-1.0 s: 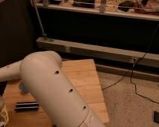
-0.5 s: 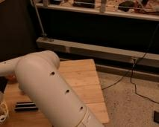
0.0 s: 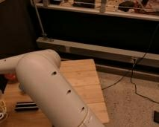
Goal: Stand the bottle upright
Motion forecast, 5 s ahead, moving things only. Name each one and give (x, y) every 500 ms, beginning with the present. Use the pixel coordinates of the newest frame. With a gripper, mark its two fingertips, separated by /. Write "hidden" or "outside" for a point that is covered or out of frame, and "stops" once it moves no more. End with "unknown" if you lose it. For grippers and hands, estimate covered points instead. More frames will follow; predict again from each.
clear plastic bottle with white cap: (2, 118) (4, 117) (4, 117) stops
robot's right gripper: outside/(1, 114) outside/(2, 111) outside/(1, 110) outside/(1, 110) outside/(1, 110) outside/(1, 110) outside/(1, 110) outside/(2, 109) outside/(1, 109) outside/(5, 107) outside/(11, 102)

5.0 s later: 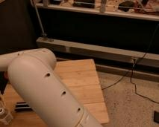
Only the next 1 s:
clear plastic bottle with white cap: (5, 116) (7, 117) (8, 117)

